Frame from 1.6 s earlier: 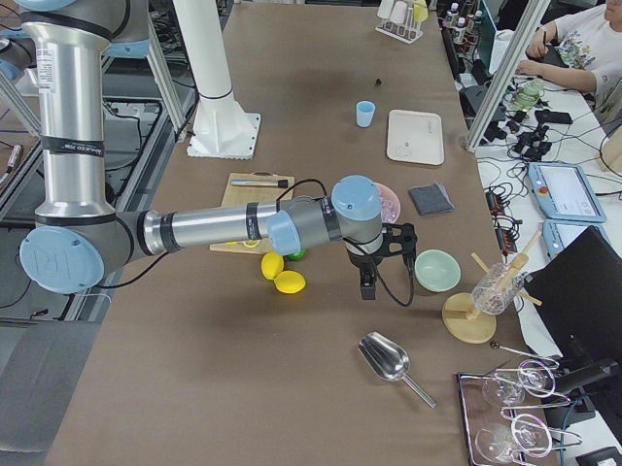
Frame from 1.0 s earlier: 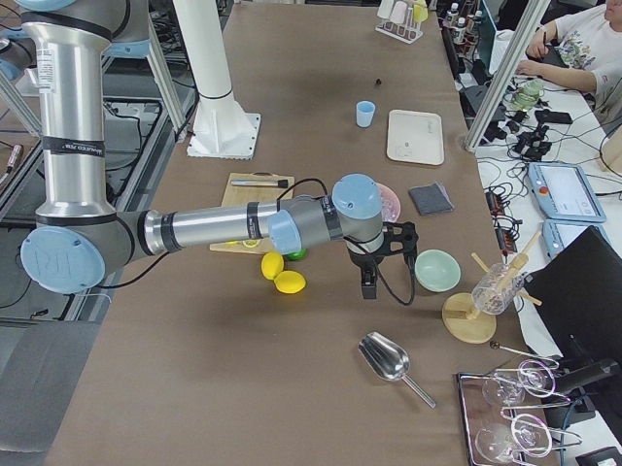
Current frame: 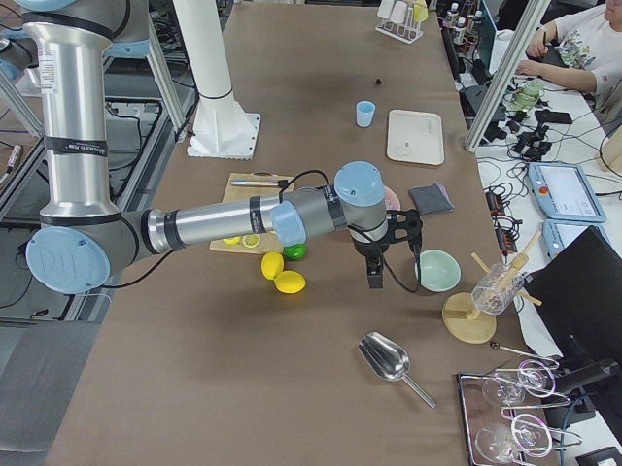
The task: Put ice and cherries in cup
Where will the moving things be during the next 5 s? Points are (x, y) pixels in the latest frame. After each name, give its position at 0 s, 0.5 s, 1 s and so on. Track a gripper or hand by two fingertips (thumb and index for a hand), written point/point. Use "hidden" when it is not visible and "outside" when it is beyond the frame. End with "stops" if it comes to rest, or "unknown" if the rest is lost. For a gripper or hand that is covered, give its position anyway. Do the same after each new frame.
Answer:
clear ice cube: hidden hidden hidden (365, 208) (365, 208) (365, 208) (365, 208) (365, 208) (365, 208) (370, 204) (379, 197)
robot's right gripper: (377, 250)/(379, 283) (378, 247)/(381, 279) (391, 221)/(398, 251) (390, 183)/(394, 210) (372, 175)/(374, 197) (364, 177)/(366, 195) (366, 184)/(369, 203) (365, 189)/(367, 207) (362, 193)/(364, 210) (362, 198)/(363, 206) (372, 197)/(372, 204)

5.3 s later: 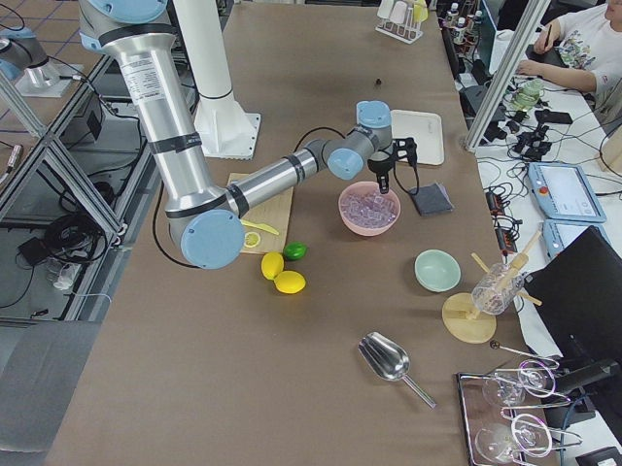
clear ice cube: (385, 192) (386, 157) (387, 122) (384, 102) (376, 104) (368, 105) hidden hidden hidden hidden hidden
robot's right gripper: (383, 184)/(384, 192) (405, 135)/(407, 142) (393, 103)/(396, 109) (374, 93)/(377, 99) (367, 99)/(370, 104) (365, 99)/(368, 104) (367, 96)/(370, 101) (368, 97)/(372, 103) (369, 97)/(372, 104) (370, 92)/(379, 107) (378, 118)/(387, 136)

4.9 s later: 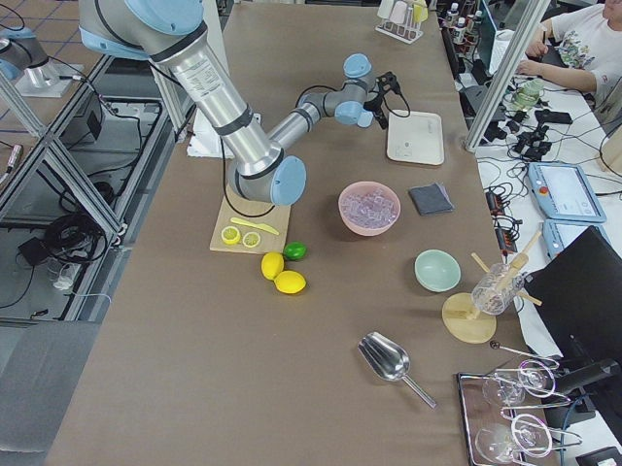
clear ice cube: (360, 211) (360, 211) (360, 211) (360, 211) (360, 211) (360, 211) (360, 211) (359, 209) (373, 188) (399, 153) (397, 130)
robot's right gripper: (375, 111)/(385, 128) (382, 134)/(389, 153) (381, 166)/(384, 186) (371, 186)/(373, 205) (366, 193)/(368, 210) (361, 195)/(363, 210) (359, 197)/(360, 210) (357, 204)/(358, 209) (371, 196)/(372, 201) (399, 151)/(400, 156) (407, 107)/(408, 111)

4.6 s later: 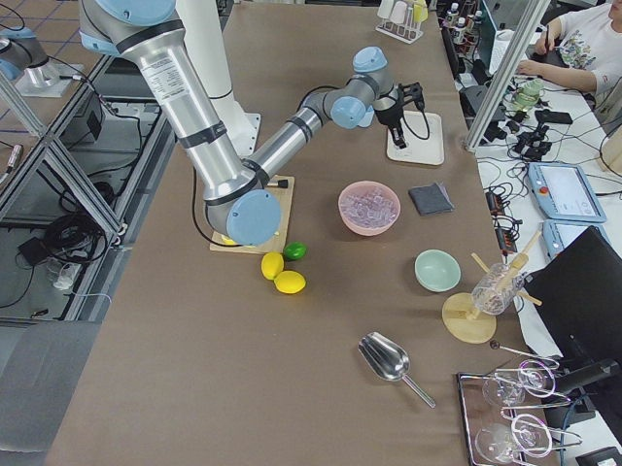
clear ice cube: (402, 148) (396, 128) (389, 107) (382, 91) (377, 98) (371, 104) hidden hidden hidden hidden hidden
robot's right gripper: (402, 143)/(403, 148) (405, 102)/(407, 106) (390, 86)/(392, 90) (376, 88)/(378, 91) (369, 95)/(371, 99) (368, 97)/(371, 103) (372, 86)/(381, 101) (380, 105)/(388, 122) (382, 136)/(386, 154) (372, 179)/(374, 196) (360, 199)/(361, 211)

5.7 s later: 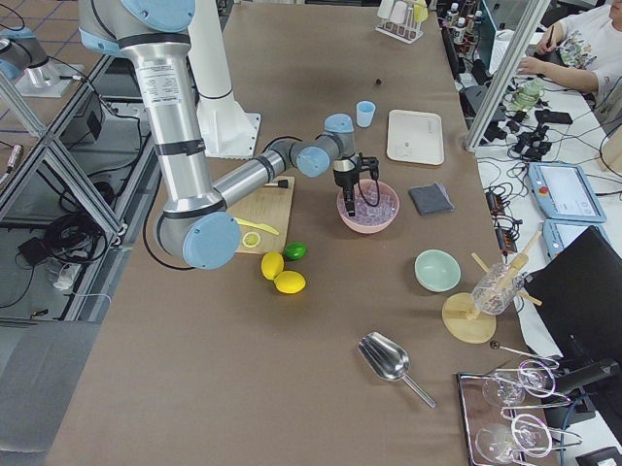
clear ice cube: (352, 215) (362, 213) (372, 211) (392, 183) (401, 148) (398, 114) (395, 90) (390, 93) hidden hidden hidden
robot's left gripper: outside outside outside outside outside outside outside outside outside outside/(396, 0) outside/(399, 3)
robot's right gripper: (351, 206)/(352, 215) (352, 208)/(352, 214) (365, 207)/(366, 212) (391, 186)/(392, 190) (409, 135)/(410, 140) (401, 98)/(403, 102) (392, 85)/(394, 89) (383, 91)/(385, 95) (370, 95)/(372, 99) (369, 95)/(374, 102) (379, 89)/(389, 104)

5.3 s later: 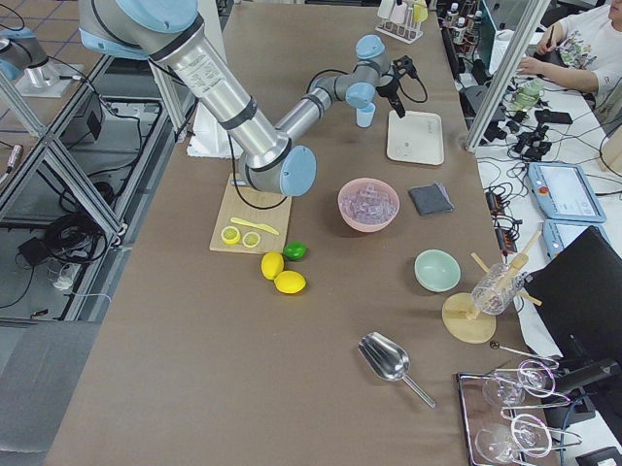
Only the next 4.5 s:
dark cherry: hidden hidden hidden (378, 82) (378, 82) (378, 82) (378, 82) (381, 78) (388, 70) (393, 65)
human hand on the right: (552, 47)/(544, 51) (536, 44)/(528, 46) (520, 42)/(512, 41) (506, 40)/(498, 37) (506, 42)/(498, 42) (517, 45)/(510, 46) (533, 47)/(526, 51) (543, 50)/(537, 55) (547, 54)/(540, 59) (549, 56)/(542, 61)
robot's left gripper: outside/(401, 7) (401, 19)/(398, 27) (391, 44)/(388, 53) (383, 64)/(379, 73) (383, 73)/(378, 82) (382, 77)/(378, 84) (381, 79)/(378, 84) (380, 80)/(379, 83) (386, 75)/(385, 77) (396, 63)/(395, 65)
robot's right gripper: (402, 107)/(412, 125) (425, 143)/(435, 167) (422, 184)/(434, 210) (416, 200)/(429, 227) stops

